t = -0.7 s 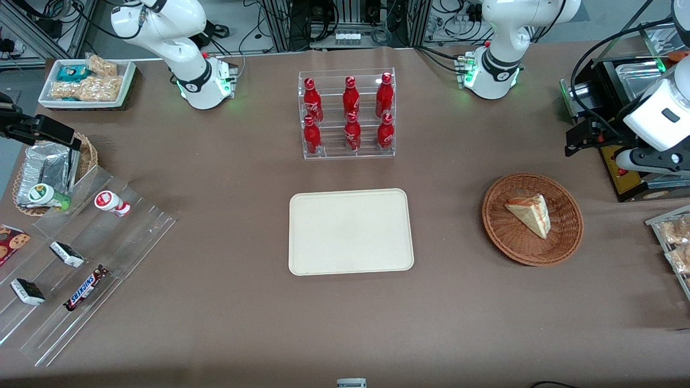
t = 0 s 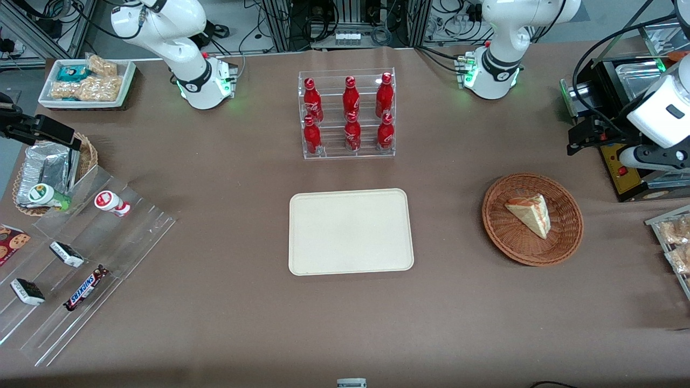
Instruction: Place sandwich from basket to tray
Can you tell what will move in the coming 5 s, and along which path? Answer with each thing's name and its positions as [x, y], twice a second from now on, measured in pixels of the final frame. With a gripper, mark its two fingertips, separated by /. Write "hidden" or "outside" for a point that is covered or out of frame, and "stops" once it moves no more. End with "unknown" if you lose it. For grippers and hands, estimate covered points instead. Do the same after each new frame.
triangular sandwich: [530, 213] [530, 213] [530, 213] [530, 213] [530, 213] [526, 213] [519, 213] [459, 221] [384, 231] [354, 230] [349, 229]
gripper: [571, 152]/[616, 156] [558, 155]/[600, 158] [531, 184]/[567, 186] [539, 198]/[569, 190] [534, 218]/[552, 196] [528, 214]/[539, 198] [526, 208]/[532, 202] [456, 207]/[460, 204] [375, 219]/[380, 218] [349, 216]/[354, 215] [346, 216]/[356, 214]

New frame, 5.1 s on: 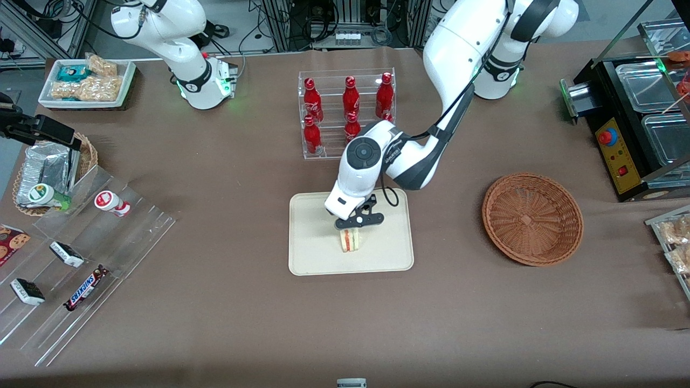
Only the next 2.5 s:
gripper: [341, 216]/[355, 213] [351, 215]/[385, 209] [428, 220]/[462, 210] [504, 191]/[543, 189] [556, 183]/[598, 179] [588, 181]/[629, 174]

